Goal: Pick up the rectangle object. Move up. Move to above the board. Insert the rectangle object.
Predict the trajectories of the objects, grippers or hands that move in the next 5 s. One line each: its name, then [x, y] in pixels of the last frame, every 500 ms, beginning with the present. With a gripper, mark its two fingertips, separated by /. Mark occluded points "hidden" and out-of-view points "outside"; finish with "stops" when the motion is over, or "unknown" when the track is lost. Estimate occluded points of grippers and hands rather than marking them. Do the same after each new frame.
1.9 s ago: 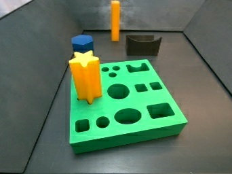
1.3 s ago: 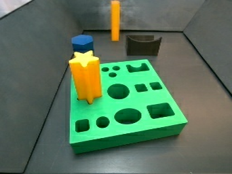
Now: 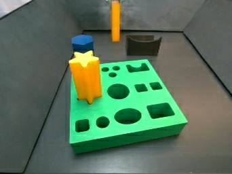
orange rectangular block: [116, 21] [116, 17] [115, 12] [112, 6] [111, 2] hidden [104, 5] [107, 11] [113, 17] [128, 25] [138, 31]
gripper: [121, 9]/[112, 9] [122, 4]/[112, 5] outside outside outside outside outside outside outside outside outside

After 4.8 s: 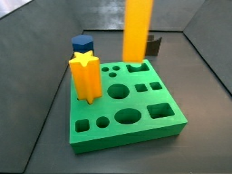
orange rectangular block: [137, 29] [139, 34] [141, 38] [143, 43] [153, 44] [165, 46] [173, 57] [176, 58] [177, 58] [177, 63] [174, 74]
gripper: outside outside outside [170, 1]/outside [177, 7]/[156, 3] [185, 16]/[170, 9] [194, 40]/[181, 30] [191, 42]/[179, 31] [193, 42]/[180, 31] [194, 48]/[181, 37] [192, 59]/[180, 48]

